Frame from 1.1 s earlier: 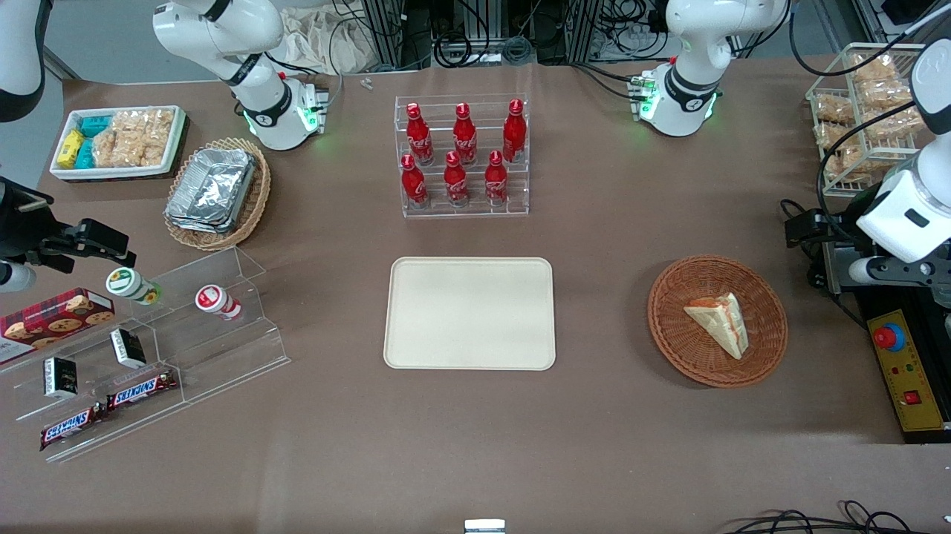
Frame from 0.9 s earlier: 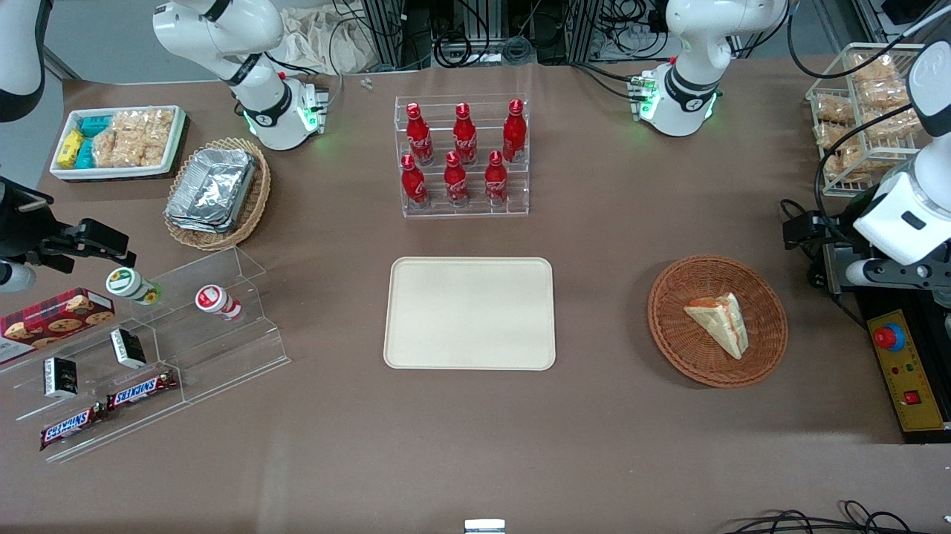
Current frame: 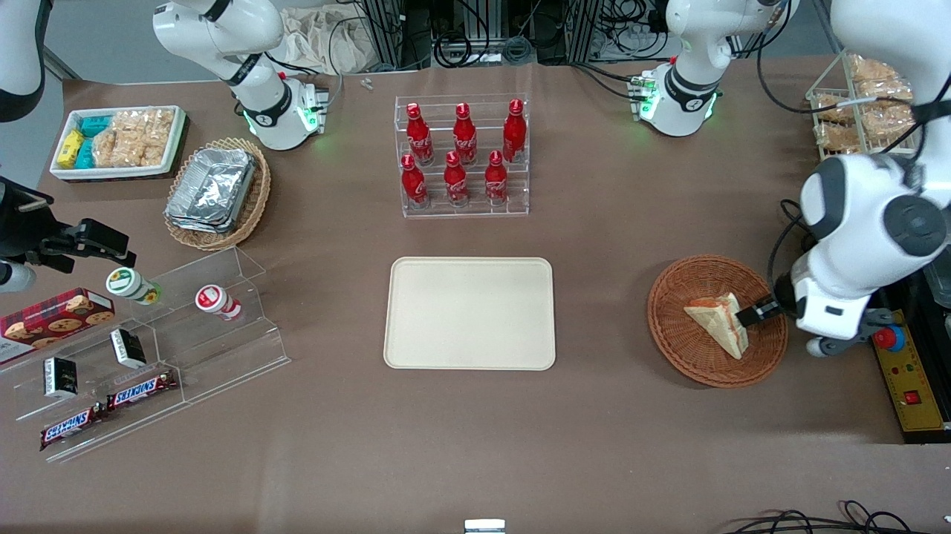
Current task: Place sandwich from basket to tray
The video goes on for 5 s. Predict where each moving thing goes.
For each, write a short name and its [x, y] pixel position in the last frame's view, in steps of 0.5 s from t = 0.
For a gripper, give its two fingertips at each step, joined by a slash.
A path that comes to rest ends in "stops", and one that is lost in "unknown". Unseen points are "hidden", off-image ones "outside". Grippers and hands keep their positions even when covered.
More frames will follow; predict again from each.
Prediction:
wrapped triangular sandwich: [719, 322] [719, 322] [719, 322] [723, 322] [744, 321] [719, 309] [637, 300] hidden hidden hidden hidden
gripper: [747, 326]/[786, 304] [726, 336]/[753, 307] [718, 330]/[744, 301] [719, 326]/[731, 310] [754, 321]/[760, 314] [736, 311]/[745, 304] [570, 292]/[580, 290] [523, 306]/[531, 305] [533, 312]/[540, 312] [521, 318]/[551, 316] [553, 345]/[599, 335]

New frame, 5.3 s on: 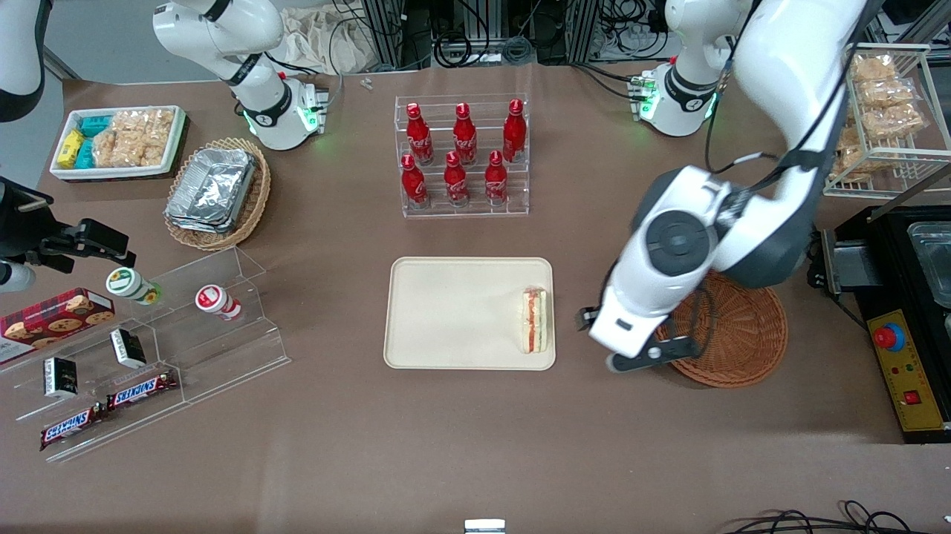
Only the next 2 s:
gripper: [592, 334]/[641, 322] [658, 294]/[709, 285] [684, 269]/[735, 263] [696, 266]/[748, 260] [698, 271]/[749, 264]

